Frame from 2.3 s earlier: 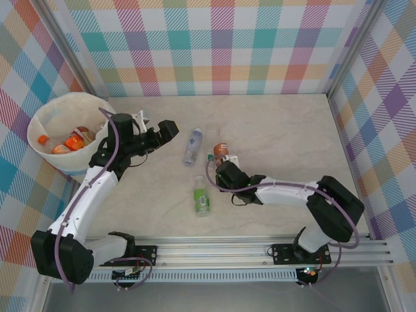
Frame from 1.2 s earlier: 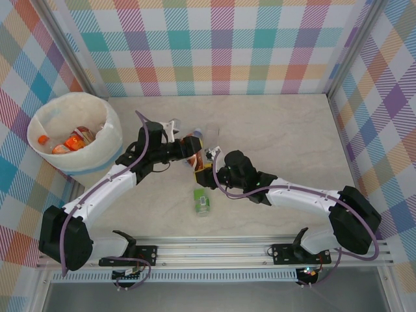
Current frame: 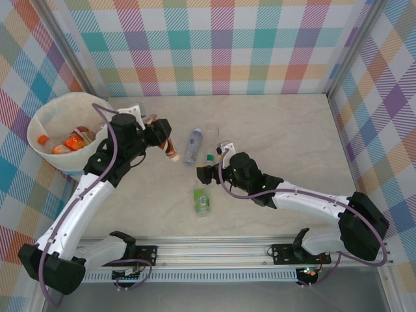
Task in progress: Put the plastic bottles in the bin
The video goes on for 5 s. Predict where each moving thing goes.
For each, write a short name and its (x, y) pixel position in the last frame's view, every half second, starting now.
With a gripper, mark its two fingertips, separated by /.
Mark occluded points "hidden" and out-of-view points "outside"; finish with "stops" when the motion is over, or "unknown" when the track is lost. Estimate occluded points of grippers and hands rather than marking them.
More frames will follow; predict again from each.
brown-labelled bottle: (162, 138) (121, 117) (86, 113) (74, 124) stops
bottle with lime-green label: (202, 196) (202, 196) (202, 196) (202, 196) (202, 196) (202, 196) (203, 196) (205, 193) (207, 190) (196, 175) (190, 161)
robot's left gripper: (153, 127)/(166, 123) (101, 104)/(119, 99) (48, 101)/(65, 91) (51, 119)/(70, 103) (59, 120)/(81, 100) (114, 103)/(134, 89) (126, 107)/(144, 94) (128, 112)/(146, 99) (128, 116)/(147, 103) (142, 126)/(159, 115) (174, 140)/(189, 135)
robot's right gripper: (198, 166)/(218, 158) (206, 164)/(228, 158) (206, 164)/(228, 158) (207, 170)/(228, 163) (204, 184)/(224, 176) (196, 197)/(215, 189) (198, 194)/(218, 187) (199, 204)/(218, 195) (212, 204)/(223, 198) (194, 187)/(205, 181) (186, 173)/(195, 166)

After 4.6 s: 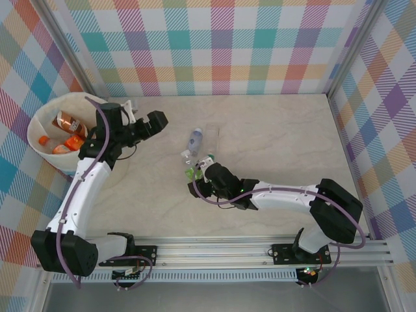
bottle with lime-green label: (193, 171) (189, 160) (185, 159) (180, 157) (161, 147) (113, 121) (81, 119) (75, 134) stops
robot's left gripper: (149, 129)/(166, 119) (178, 141)/(192, 137) (183, 139)/(189, 138) (179, 139)/(185, 138) (147, 126)/(155, 123) (86, 104)/(95, 98) (45, 103)/(52, 95) (43, 118)/(58, 94) (104, 109)/(126, 93) (169, 132)/(191, 128) (180, 146)/(198, 146)
robot's right gripper: (191, 183)/(201, 177) (183, 172)/(192, 165) (181, 173)/(190, 165) (177, 172)/(191, 160) (185, 162)/(204, 152) (190, 159)/(210, 151) (192, 160)/(212, 152) (195, 160)/(215, 152) (196, 158)/(217, 152) (211, 157)/(233, 156) (215, 158)/(236, 159)

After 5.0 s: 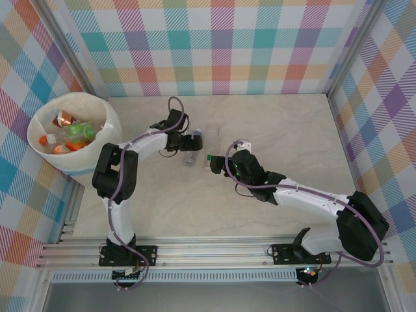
bottle with pale blue label: (193, 147) (190, 145) (171, 138) (126, 122) (81, 106) (92, 114) (86, 114) stops
robot's left gripper: (180, 146)/(198, 146) (187, 147)/(198, 148) (180, 133)/(191, 133) (137, 111)/(151, 110) (71, 110)/(87, 102) (76, 113)/(98, 94) (134, 105)/(157, 95) (176, 122)/(199, 120) (195, 136)/(216, 135) (209, 140)/(228, 142) (204, 143)/(216, 146)
robot's right gripper: (215, 158)/(236, 159) (214, 160)/(235, 160) (198, 163)/(216, 155) (191, 167)/(206, 151) (191, 166)/(206, 150) (192, 166)/(207, 151) (195, 162)/(213, 149) (212, 154)/(233, 148) (236, 156)/(258, 155) stops

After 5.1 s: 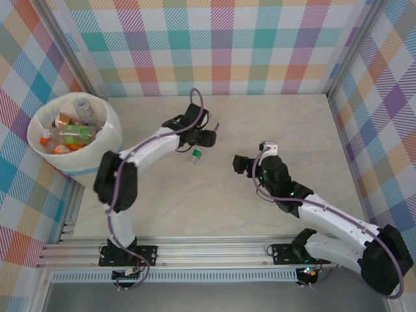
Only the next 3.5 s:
clear bottle with dark green neck band: (203, 141) (110, 103) hidden (70, 136) stops
robot's left gripper: (199, 136)/(211, 139) (99, 98)/(116, 93) (26, 128)/(40, 115) (36, 126)/(57, 104) (128, 99)/(155, 95) (127, 154)/(152, 152) (128, 162)/(150, 159) (133, 158)/(155, 157)
robot's right gripper: (238, 155)/(260, 156) (234, 157)/(255, 157) (232, 156)/(253, 156) (235, 151)/(257, 150) (261, 139)/(285, 140) (284, 153)/(306, 158) (274, 153)/(294, 154) (276, 149)/(297, 149)

